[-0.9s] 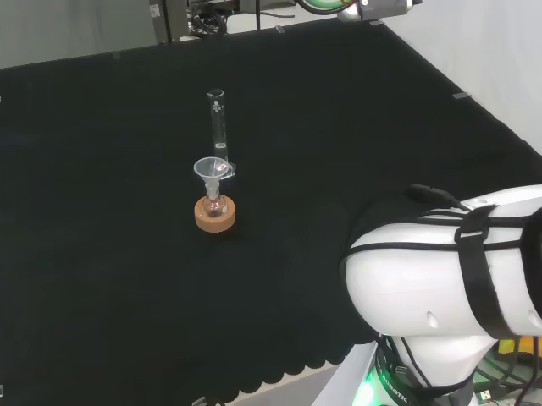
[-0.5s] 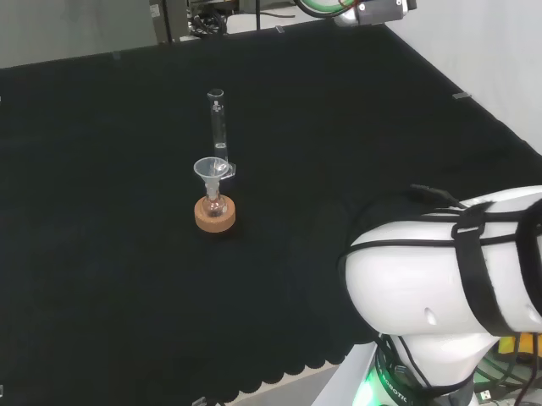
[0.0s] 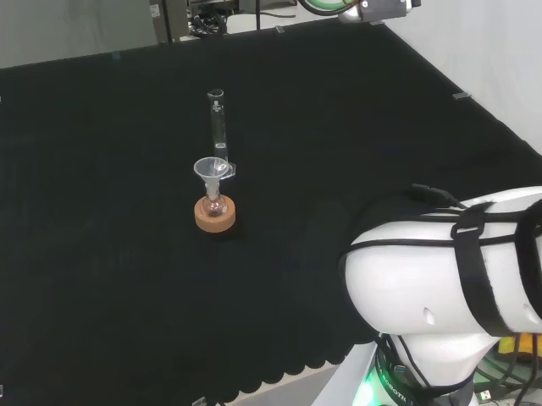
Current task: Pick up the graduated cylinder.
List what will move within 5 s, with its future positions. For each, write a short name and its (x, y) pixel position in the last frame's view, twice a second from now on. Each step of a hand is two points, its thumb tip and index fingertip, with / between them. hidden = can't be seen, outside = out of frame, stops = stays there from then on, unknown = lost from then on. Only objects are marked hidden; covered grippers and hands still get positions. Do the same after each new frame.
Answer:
white and black robot hand: outside outside (278, 19)/(281, 1) (271, 35)/(274, 15) (259, 61)/(263, 39) (247, 88)/(251, 62) (243, 109)/(245, 81) (245, 126)/(243, 96) (240, 133)/(236, 100) (232, 137)/(225, 102) (225, 140)/(217, 105)

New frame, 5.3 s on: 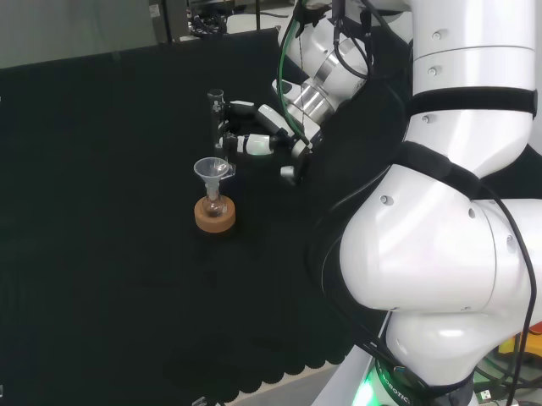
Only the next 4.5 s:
white and black robot hand: (221, 142)/(213, 107) (216, 143)/(209, 107) (212, 144)/(206, 108) (212, 143)/(205, 109) (212, 142)/(204, 111) (211, 141)/(204, 112) (211, 140)/(203, 113) (211, 138)/(203, 115) (213, 134)/(205, 111) (215, 129)/(207, 107)

